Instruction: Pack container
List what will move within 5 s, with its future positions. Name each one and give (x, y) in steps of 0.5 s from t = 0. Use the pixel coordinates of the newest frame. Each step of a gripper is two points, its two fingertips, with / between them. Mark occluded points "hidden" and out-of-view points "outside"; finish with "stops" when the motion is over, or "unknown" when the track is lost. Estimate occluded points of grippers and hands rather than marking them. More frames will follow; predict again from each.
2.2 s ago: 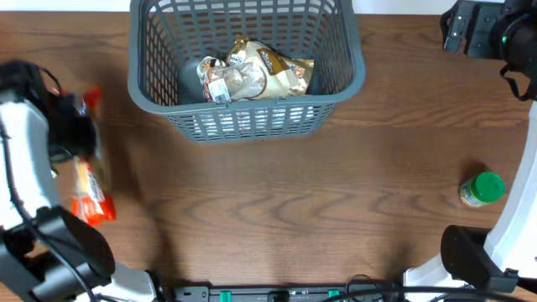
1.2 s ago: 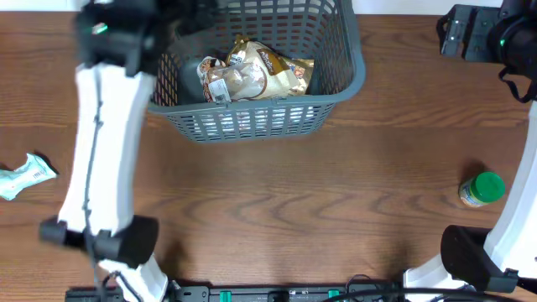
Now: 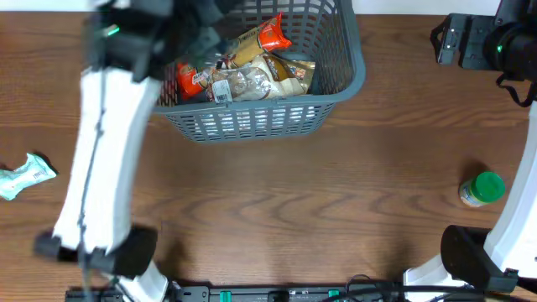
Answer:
light teal packet: (24, 176) (24, 176) (24, 176) (24, 176) (24, 176) (23, 178) (21, 114) hidden hidden (223, 39) (194, 56)
robot's left gripper: outside/(206, 35) outside/(0, 63) outside (26, 194)/(12, 164) (29, 196)/(21, 173) (25, 185)/(25, 183) (10, 119)/(12, 117) (115, 4)/(119, 6) outside (218, 34)/(222, 41) (187, 22)/(215, 55)
robot's right gripper: (442, 35)/(503, 40) (442, 32)/(504, 37) (441, 30)/(503, 35) (440, 35)/(501, 40) (439, 38)/(500, 43) (439, 38)/(500, 43) (439, 40)/(500, 44) (439, 40)/(500, 45) (439, 41)/(499, 45) (437, 47)/(498, 52) (439, 42)/(499, 46)

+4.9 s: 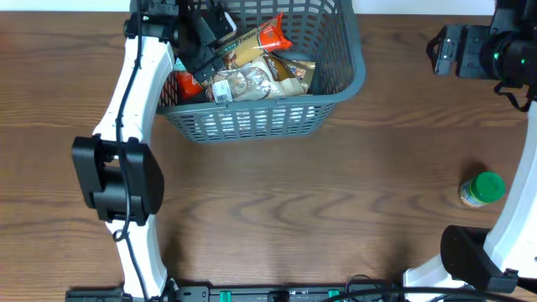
green-lidded jar: (482, 190) (482, 190) (482, 190) (482, 190) (482, 190) (481, 190) (479, 188) (474, 181) (468, 174) hidden hidden
robot's left gripper: (192, 29)/(216, 63) (59, 13)/(122, 30) outside/(49, 67) outside/(52, 66) outside/(54, 68) (3, 92)/(57, 73) (3, 92)/(57, 73) (3, 92)/(57, 73) (3, 92)/(58, 74) (23, 84)/(79, 74) (23, 84)/(79, 74)
robot's right gripper: (437, 47)/(498, 52) (443, 6)/(505, 12) outside (521, 141)/outside (474, 168)/(498, 207) (473, 175)/(495, 213) (475, 173)/(495, 210) (474, 183)/(486, 204) (457, 159)/(475, 178) (428, 10)/(463, 5) (331, 9)/outside

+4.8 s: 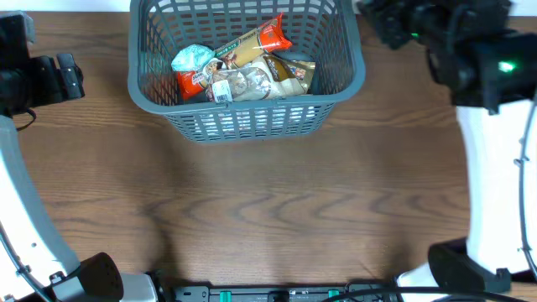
robot's left gripper: (23, 85)/(79, 74) (23, 84)/(79, 74) (23, 84)/(79, 74) (23, 83)/(79, 74) (37, 78)/(94, 74) (85, 85)/(140, 97) (102, 135)/(159, 154) (117, 172)/(169, 185) stops
robot's right gripper: (359, 1)/outside (293, 40)/(310, 19) (285, 70)/(299, 52) (283, 48)/(302, 26) outside (486, 49)/(535, 76) (454, 89)/(508, 111) (370, 165)/(418, 164) (360, 184)/(405, 178) (364, 184)/(411, 179) (383, 180)/(432, 178)

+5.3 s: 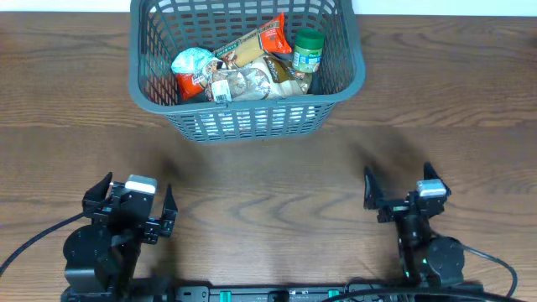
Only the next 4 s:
robot's left gripper: (114, 174)/(167, 184) (114, 174)/(167, 185) (114, 174)/(167, 185) (115, 174)/(167, 185) (127, 178)/(178, 184) (130, 164)/(176, 164) (133, 171)/(177, 168) stops

